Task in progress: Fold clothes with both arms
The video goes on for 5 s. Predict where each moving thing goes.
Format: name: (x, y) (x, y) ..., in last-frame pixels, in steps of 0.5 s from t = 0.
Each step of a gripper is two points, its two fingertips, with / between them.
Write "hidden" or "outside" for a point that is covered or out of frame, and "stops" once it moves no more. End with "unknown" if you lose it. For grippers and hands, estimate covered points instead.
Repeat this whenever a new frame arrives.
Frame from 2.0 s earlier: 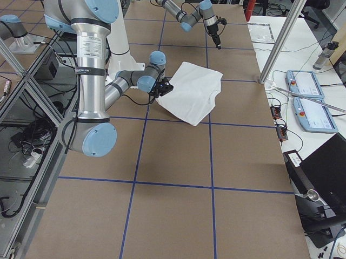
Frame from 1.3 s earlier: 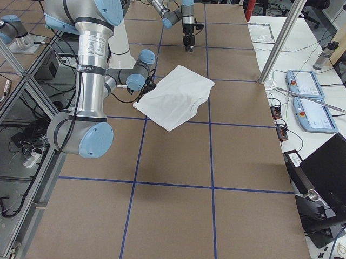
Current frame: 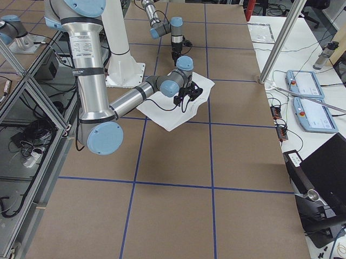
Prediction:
white cloth: (175, 97) (180, 94) (184, 91) (196, 84) (203, 80) stops
robot's left gripper: (176, 66)/(179, 68) (181, 67)/(182, 67) (192, 62)/(192, 62) (219, 60)/(219, 60) (233, 59)/(233, 60) (231, 56)/(234, 58) (224, 52)/(227, 53) (223, 51)/(225, 52) stops
robot's right gripper: (189, 97)/(179, 106) (189, 97)/(179, 105) (190, 95)/(180, 103) (190, 93)/(181, 101) (191, 90)/(181, 99) (187, 83)/(178, 92) (180, 82)/(171, 90) (177, 85)/(168, 93) (175, 89)/(166, 96) stops

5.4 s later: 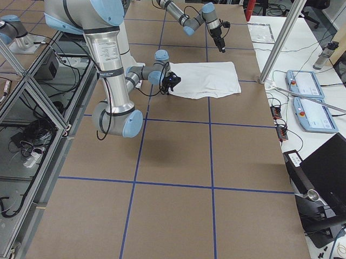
white cloth: (203, 80) (203, 80) (201, 81) (199, 82) (198, 82) (197, 82) (196, 82) (195, 81) (198, 81) (202, 82) (208, 82)
robot's left gripper: (220, 52)/(223, 53) (219, 53)/(222, 54) (204, 51)/(207, 51) (174, 58)/(177, 59) (165, 63)/(168, 65) (161, 65)/(164, 67) (162, 67)/(162, 67) (159, 59)/(159, 59) (170, 50)/(170, 50) (195, 54)/(195, 54) (216, 59)/(216, 60)
robot's right gripper: (172, 91)/(169, 94) (170, 92)/(169, 92) (167, 91)/(167, 91) (164, 90)/(164, 90) (163, 89)/(163, 90) (163, 88)/(163, 89) (163, 88)/(163, 88) (161, 80)/(160, 81) (173, 73)/(172, 74) (199, 78)/(199, 78) (216, 83)/(216, 84)

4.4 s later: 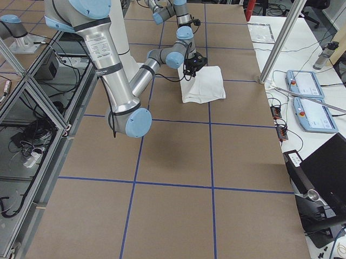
white cloth: (201, 81) (207, 82) (210, 82) stops
robot's left gripper: (191, 52)/(191, 52) (212, 60)/(213, 60) (225, 56)/(227, 57) (228, 49)/(230, 51) (222, 33)/(221, 36) (214, 11)/(211, 15) outside outside outside outside outside
robot's right gripper: (195, 76)/(195, 77) (213, 82)/(213, 83) (229, 86)/(226, 91) (240, 93)/(236, 104) (242, 121)/(242, 134) (229, 149)/(233, 166) (203, 156)/(206, 174) (190, 155)/(192, 173) (187, 155)/(188, 173) stops

